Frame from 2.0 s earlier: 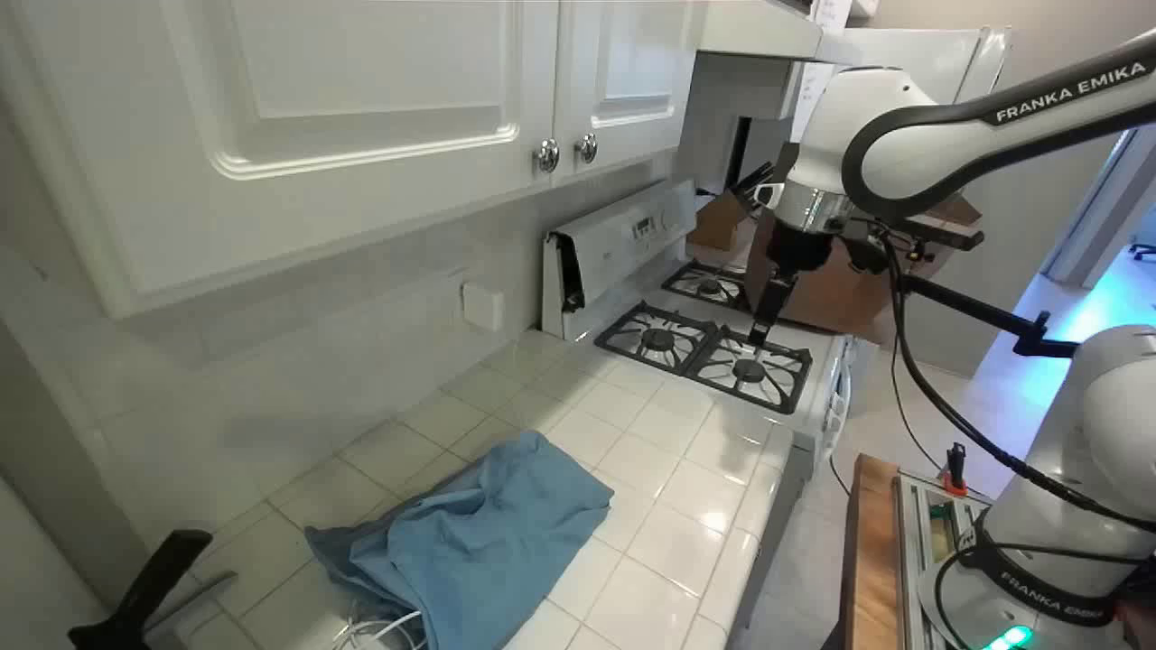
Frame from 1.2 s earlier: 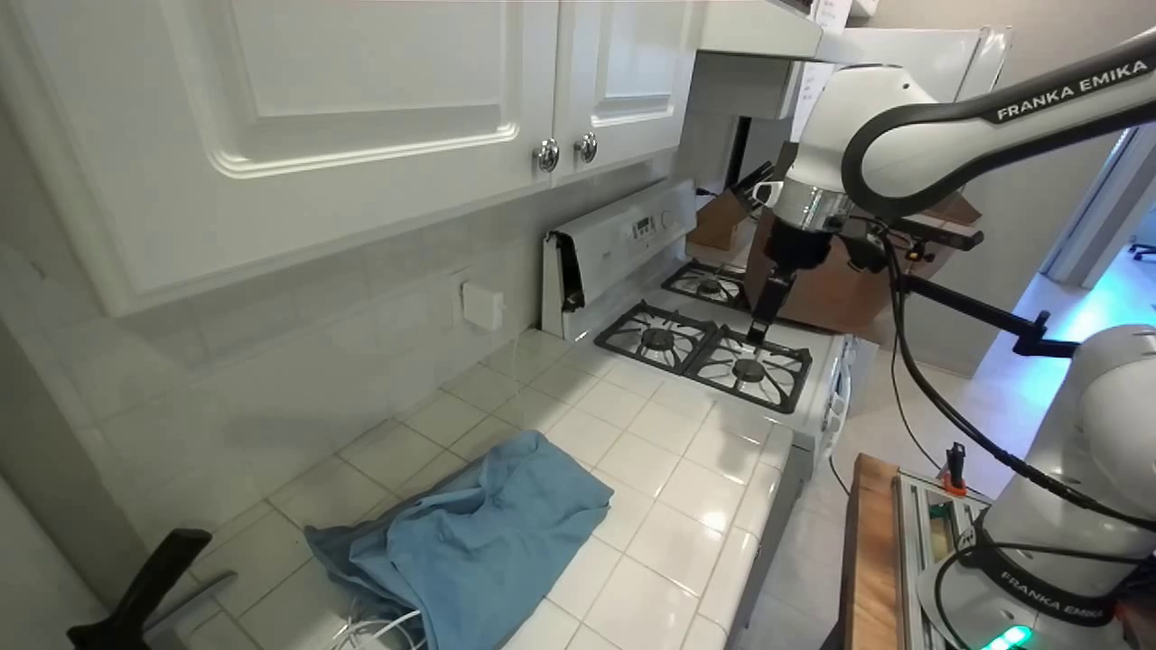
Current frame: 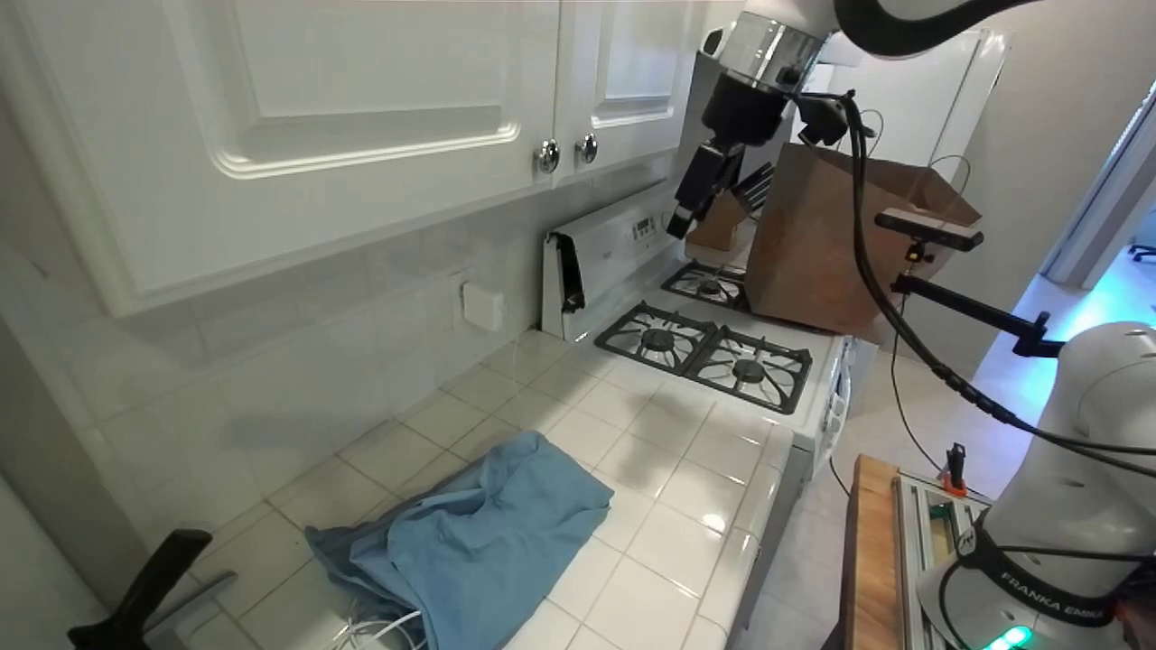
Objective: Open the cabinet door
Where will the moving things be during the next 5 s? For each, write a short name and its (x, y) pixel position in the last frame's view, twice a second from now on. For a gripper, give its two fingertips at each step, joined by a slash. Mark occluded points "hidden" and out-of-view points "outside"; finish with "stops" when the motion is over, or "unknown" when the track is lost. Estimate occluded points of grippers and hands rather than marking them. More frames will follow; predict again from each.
white cabinet door with silver knob: (625, 81) (625, 81) (625, 81) (625, 81) (625, 81) (625, 81) (625, 81) (627, 82) (629, 83) (640, 84) (662, 87)
gripper: (696, 216)/(675, 233) (692, 184)/(662, 196) (662, 155)/(628, 162) (643, 156)/(608, 163) (628, 162)/(590, 172) (621, 146)/(581, 154) (595, 150)/(577, 153) (591, 148)/(576, 151) (596, 150)/(582, 152) (616, 153)/(604, 155) (652, 160)/(644, 162)

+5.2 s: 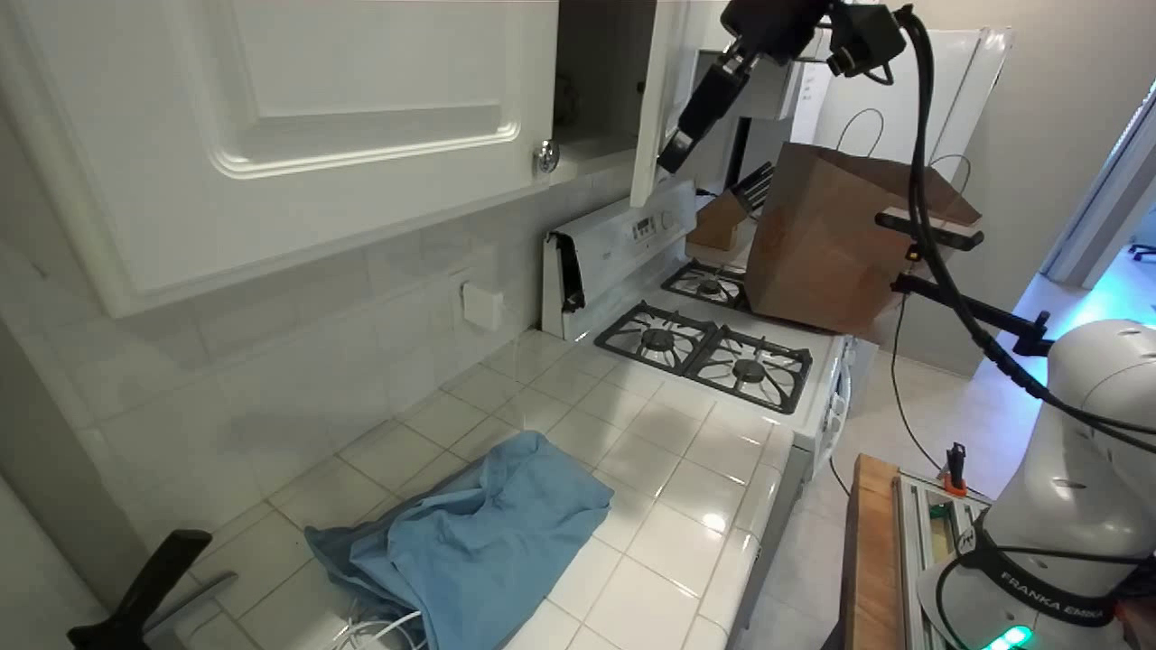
white cabinet door with silver knob: (670, 88) (712, 94) (740, 96) (762, 97) (781, 97) (793, 97) (798, 97) (793, 97) (786, 97) (803, 96) (820, 94)
gripper: (671, 163)/(667, 166) (728, 170)/(731, 174) (765, 174)/(775, 178) (796, 177)/(811, 180) (822, 178)/(841, 180) (842, 178)/(863, 179) (888, 166)/(946, 162) (1012, 136)/(1146, 105) (982, 151)/(1101, 127) (1014, 115)/(1132, 98) (1063, 72)/outside

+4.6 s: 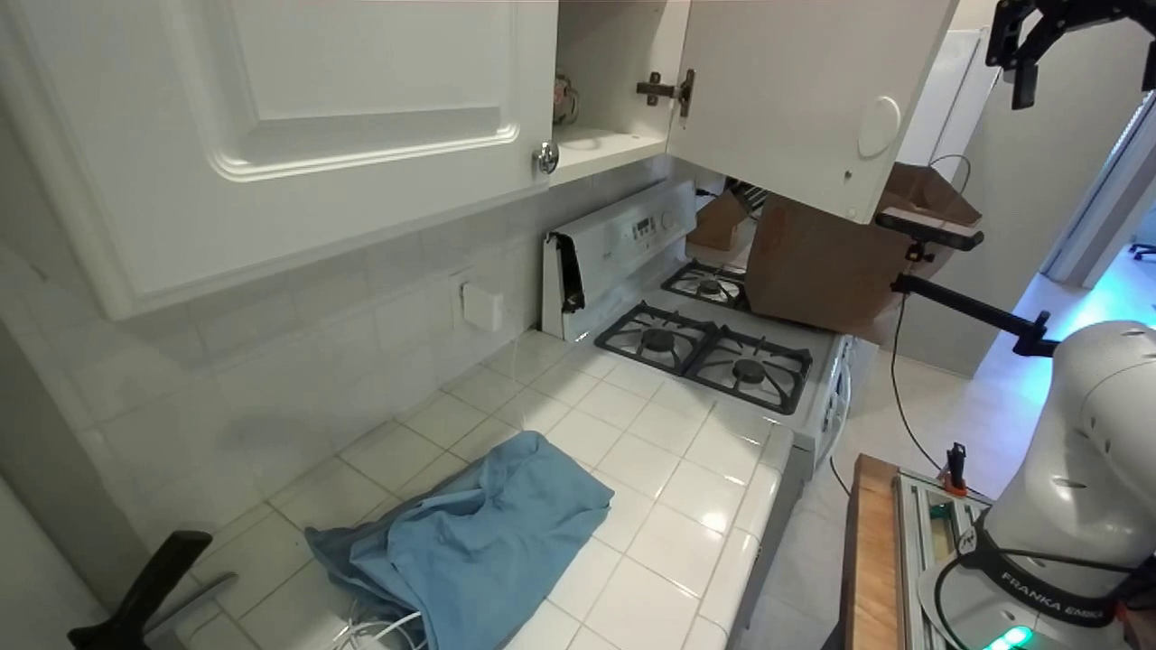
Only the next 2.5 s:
gripper: (1027, 105)/(1145, 89) (1062, 60)/outside (1053, 23)/(1147, 31) (1042, 14)/(1106, 29) (953, 2)/(961, 15) outside

